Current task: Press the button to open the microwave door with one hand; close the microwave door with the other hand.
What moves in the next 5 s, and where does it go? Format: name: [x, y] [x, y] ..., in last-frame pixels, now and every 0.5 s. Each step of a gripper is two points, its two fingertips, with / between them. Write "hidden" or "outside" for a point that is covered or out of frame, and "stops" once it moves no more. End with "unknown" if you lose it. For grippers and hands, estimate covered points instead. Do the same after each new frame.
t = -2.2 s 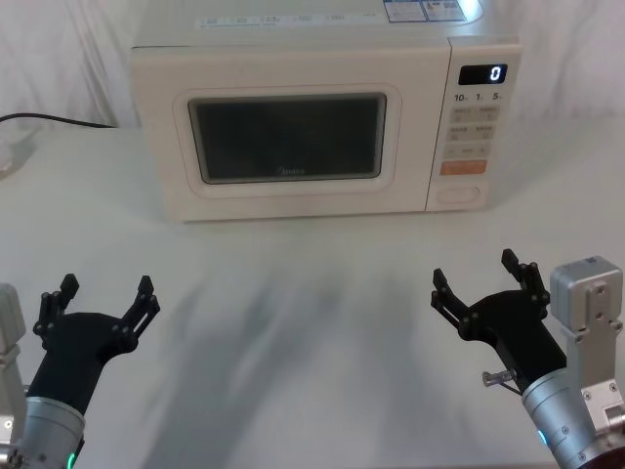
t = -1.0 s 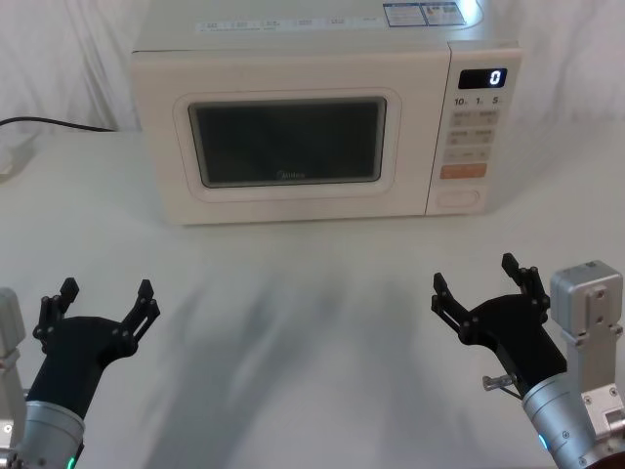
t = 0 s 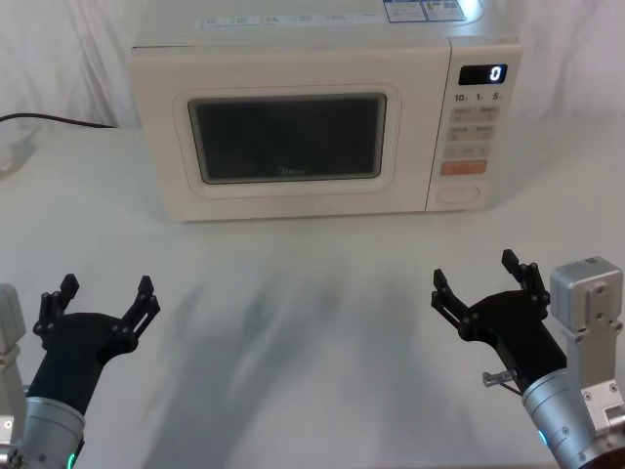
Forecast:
right gripper: [438, 272]/[508, 252] [445, 260]/[514, 242] [453, 241]/[520, 227] [461, 225]/[522, 214] [471, 215]/[512, 207] [481, 204]/[501, 201] [484, 197]/[492, 196] [476, 195]/[483, 194] [469, 194]/[476, 194] [465, 192]/[472, 192] [461, 191]/[468, 191]

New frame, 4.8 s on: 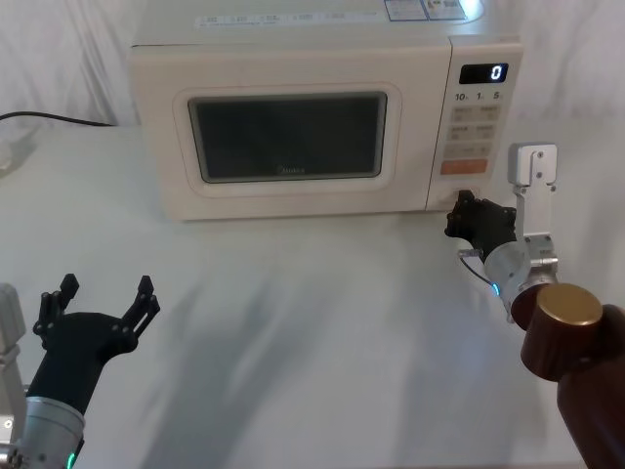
white microwave door with dark window: [292, 133] [292, 133] [280, 159] [268, 185] [256, 211] [231, 228] stops
right gripper: [462, 191]/[469, 191] [460, 191]/[467, 190] [456, 191]/[463, 190] [453, 191]/[460, 190] [449, 191]/[456, 190] [464, 189]/[471, 189] [474, 205]/[481, 204] [482, 220]/[490, 220] [486, 229]/[493, 228] [486, 232]/[494, 231] [481, 231]/[498, 229]

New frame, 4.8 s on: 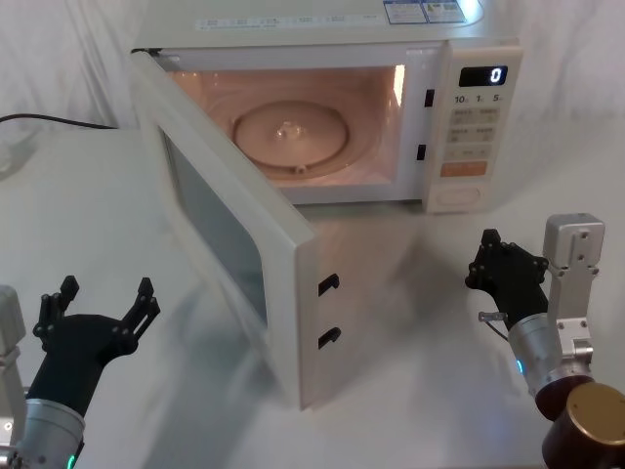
left gripper: [71, 279]/[146, 280] [71, 279]/[146, 280] [71, 279]/[146, 280] [71, 279]/[146, 280] [71, 279]/[146, 280] [71, 279]/[146, 280] [74, 276]/[148, 278] [95, 251]/[168, 255] [101, 222]/[175, 229] [101, 217]/[160, 223] [125, 215]/[151, 218]
right gripper: [486, 232]/[494, 231] [473, 230]/[503, 227] [461, 230]/[515, 227] [457, 231]/[519, 227] [465, 232]/[528, 228] [474, 230]/[539, 228] stops

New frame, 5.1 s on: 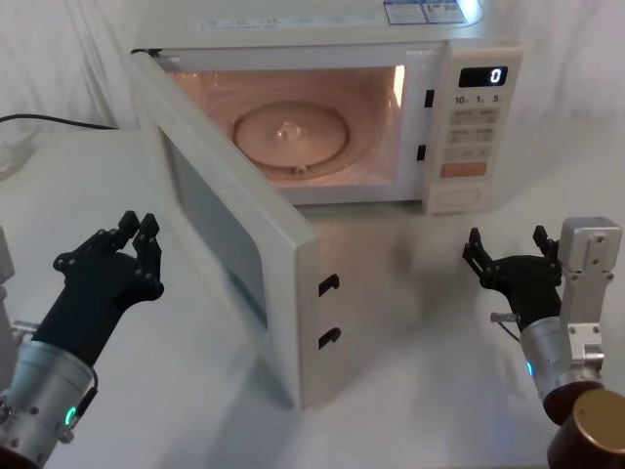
white microwave door with dark window: [231, 228] [231, 228] [231, 228] [255, 206] [278, 185] [290, 163] [294, 147] [294, 140] stops
left gripper: [131, 214]/[149, 217] [153, 195]/[161, 197] [186, 174]/[193, 176] [224, 153]/[232, 155] [262, 133]/[271, 135] [296, 111]/[304, 113] [325, 94]/[333, 95] [334, 87]/[342, 88] [334, 81]/[341, 83] [332, 78]/[340, 79] [331, 77]/[339, 78]

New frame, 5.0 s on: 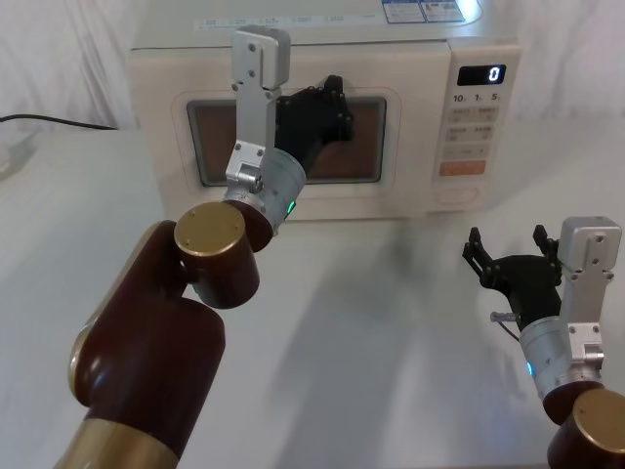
left gripper: [331, 77]/[339, 78] [330, 72]/[338, 73] [310, 91]/[318, 92] [290, 110]/[298, 111] [246, 157]/[254, 158] [201, 206]/[209, 207] [179, 228]/[187, 229] [169, 238]/[177, 238] [167, 238]/[178, 238] [161, 236]/[188, 237] [147, 234]/[204, 236]

